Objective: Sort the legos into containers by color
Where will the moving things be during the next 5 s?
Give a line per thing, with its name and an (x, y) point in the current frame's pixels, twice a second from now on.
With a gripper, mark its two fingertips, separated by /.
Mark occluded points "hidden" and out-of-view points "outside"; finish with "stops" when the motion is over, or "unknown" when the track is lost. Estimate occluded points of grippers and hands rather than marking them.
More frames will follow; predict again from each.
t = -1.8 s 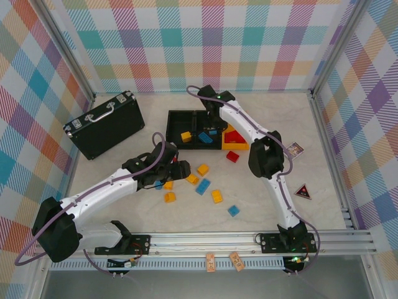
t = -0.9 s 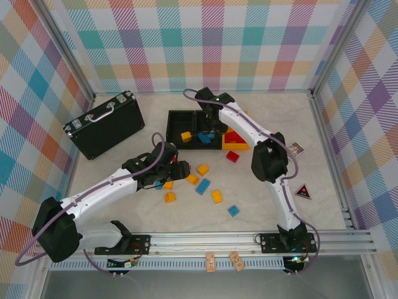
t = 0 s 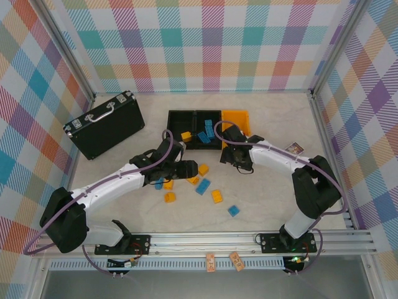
robot's left gripper: (182, 171)/(195, 170) (185, 169)/(198, 168) (184, 170)/(197, 169) (184, 170)/(197, 169) (188, 168)/(200, 167) (187, 166)/(199, 165) (187, 166)/(199, 165) (185, 166)/(198, 164) (182, 169)/(195, 167) (176, 184)/(189, 183) (172, 193)/(185, 192)
robot's right gripper: (226, 159)/(243, 164) (223, 157)/(239, 163) (226, 155)/(237, 159) (232, 153)/(241, 156) (233, 129)/(242, 133) (230, 122)/(238, 126) (228, 121)/(239, 125) (230, 121)/(241, 125) (231, 143)/(242, 147) (227, 188)/(241, 188) (227, 209)/(241, 207)

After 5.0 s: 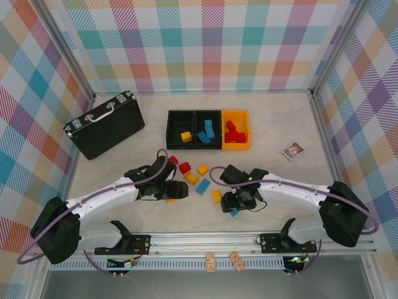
small blue lego brick: (233, 211) hidden hidden hidden hidden (213, 126) stops
robot's left gripper: (172, 193)/(185, 193) (172, 194)/(185, 193) (174, 188)/(187, 187) (178, 175)/(191, 174) (185, 160)/(198, 158) (186, 160)/(199, 158) (177, 163)/(190, 160) (160, 170)/(175, 165) (162, 166)/(177, 159) (164, 166)/(178, 160) (167, 164)/(174, 160)
robot's right gripper: (227, 209)/(241, 207) (230, 209)/(237, 207) (219, 182)/(226, 181) (209, 138)/(215, 138) (210, 123)/(216, 123) (210, 122)/(219, 121) (213, 122)/(223, 121) (214, 144)/(224, 144) (224, 159)/(234, 161) stops

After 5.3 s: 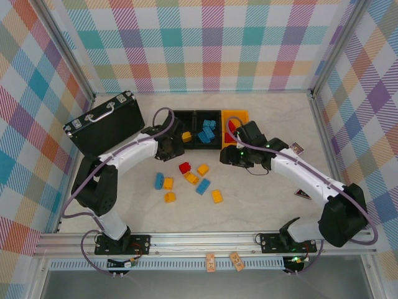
robot's left gripper: (170, 155)/(178, 152) (202, 141)/(210, 139) (225, 131)/(233, 130) (235, 125)/(243, 124) (232, 126)/(243, 123) (219, 130)/(230, 127) (194, 153)/(207, 150) (178, 166)/(194, 160) (176, 170)/(191, 165) (181, 167)/(189, 164) (194, 149)/(203, 147)
robot's right gripper: (222, 159)/(232, 161) (239, 153)/(249, 156) (248, 161)/(258, 165) (252, 164)/(262, 168) (252, 164)/(262, 168) (247, 161)/(257, 165) (237, 161)/(246, 165) (223, 165)/(233, 167) (223, 163)/(233, 165) (223, 163)/(234, 164) (228, 159)/(238, 161)

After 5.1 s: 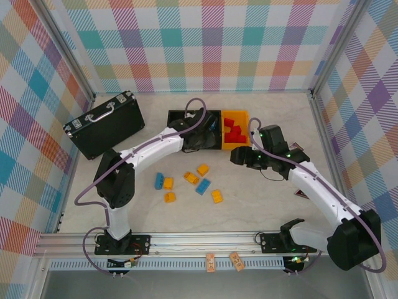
yellow lego brick: (203, 169) (203, 169) (203, 169) (203, 169) (203, 169) (203, 169) (203, 169) (203, 169) (202, 168) (200, 159) (189, 132)
robot's left gripper: (200, 143)/(209, 141) (224, 130)/(232, 128) (232, 126)/(239, 125) (229, 126)/(241, 122) (228, 122)/(240, 118) (209, 140)/(223, 138) (197, 158)/(213, 162) (196, 165)/(209, 172) (200, 167)/(206, 171) (198, 156)/(204, 158) (184, 128)/(191, 129)
robot's right gripper: (231, 157)/(242, 160) (243, 160)/(254, 164) (248, 164)/(260, 168) (249, 164)/(260, 169) (246, 163)/(258, 167) (238, 161)/(248, 164) (233, 164)/(243, 166) (234, 169)/(243, 172) (234, 169)/(243, 172) (232, 166)/(241, 168) (225, 159)/(233, 161)

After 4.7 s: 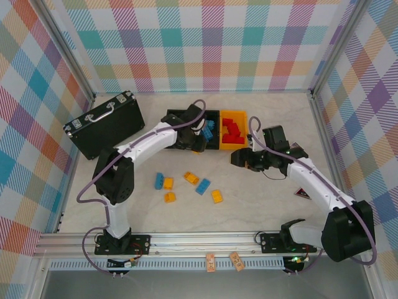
yellow lego brick: (197, 148) (183, 121) (182, 123) (183, 126) (183, 126) (183, 126) (183, 126) (183, 126) (183, 126) hidden hidden
long blue lego brick: (159, 181) (159, 181) (159, 181) (159, 181) (159, 181) (159, 181) (159, 181) (158, 180) (170, 162) (185, 145) (199, 134)
robot's left gripper: (194, 146)/(200, 147) (180, 119)/(186, 119) (177, 120)/(184, 120) (175, 122)/(186, 121) (172, 128)/(184, 127) (160, 156)/(172, 154) (153, 177)/(166, 174) (155, 181)/(159, 180) (163, 160)/(167, 159) (189, 139)/(194, 138) (203, 130)/(207, 129)
robot's right gripper: (230, 161)/(238, 164) (224, 159)/(232, 161) (225, 157)/(234, 159) (225, 157)/(234, 159) (224, 157)/(233, 160) (221, 161)/(229, 163) (217, 164)/(226, 165) (217, 164)/(226, 166) (217, 164)/(226, 165) (220, 162)/(229, 163) (227, 159)/(237, 161)

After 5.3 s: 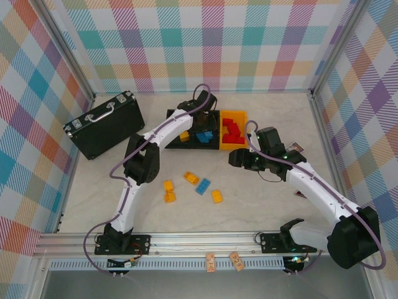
long blue lego brick: (207, 128) (211, 133) (213, 136) stops
yellow lego brick: (168, 186) (168, 186) (168, 186) (168, 186) (168, 186) (170, 180) (173, 151) (175, 140) (177, 136) hidden hidden
robot's left gripper: (206, 129)/(212, 128) (202, 131)/(212, 130) (186, 144)/(197, 142) (165, 168)/(178, 164) (161, 187)/(174, 183) (165, 184)/(171, 183) (169, 149)/(175, 148) (171, 132)/(176, 131) (171, 135)/(179, 134) (170, 135)/(180, 133) (167, 151)/(179, 149)
robot's right gripper: (229, 160)/(240, 162) (229, 161)/(240, 163) (225, 160)/(235, 162) (210, 170)/(219, 169) (205, 171)/(215, 169) (205, 170)/(215, 169) (204, 164)/(214, 163) stops

